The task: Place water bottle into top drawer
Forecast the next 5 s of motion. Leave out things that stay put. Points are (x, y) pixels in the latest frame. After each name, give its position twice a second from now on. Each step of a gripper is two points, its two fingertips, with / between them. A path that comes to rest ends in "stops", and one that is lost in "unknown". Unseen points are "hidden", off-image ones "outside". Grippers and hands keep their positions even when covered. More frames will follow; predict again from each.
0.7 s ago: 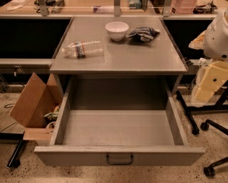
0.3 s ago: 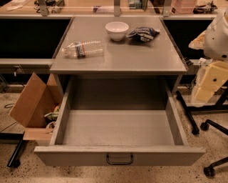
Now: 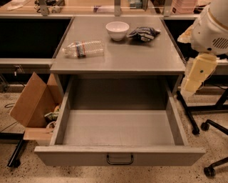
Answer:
robot gripper with yellow fingers: (185, 95)/(178, 39) (160, 81)/(155, 34) (151, 76)/(146, 32) (145, 73)/(141, 30) (132, 66)/(129, 27) (119, 59)/(116, 23) (110, 58)/(108, 24) (103, 59)/(102, 27) (97, 57)/(96, 32) (92, 55)/(91, 38) (92, 53)/(91, 40)

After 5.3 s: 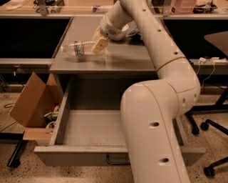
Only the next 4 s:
clear plastic water bottle: (84, 48) (98, 40) (109, 37) (110, 52) (114, 70) (116, 96) (118, 114) (120, 117) (121, 116)
robot gripper with yellow fingers: (94, 52)/(93, 40) (108, 46)/(108, 33) (119, 45)/(119, 31) (120, 60)/(120, 46) (123, 78)/(124, 64) (124, 103)/(125, 91) (126, 119)/(126, 108) (127, 123)/(128, 112) (128, 122)/(129, 111)

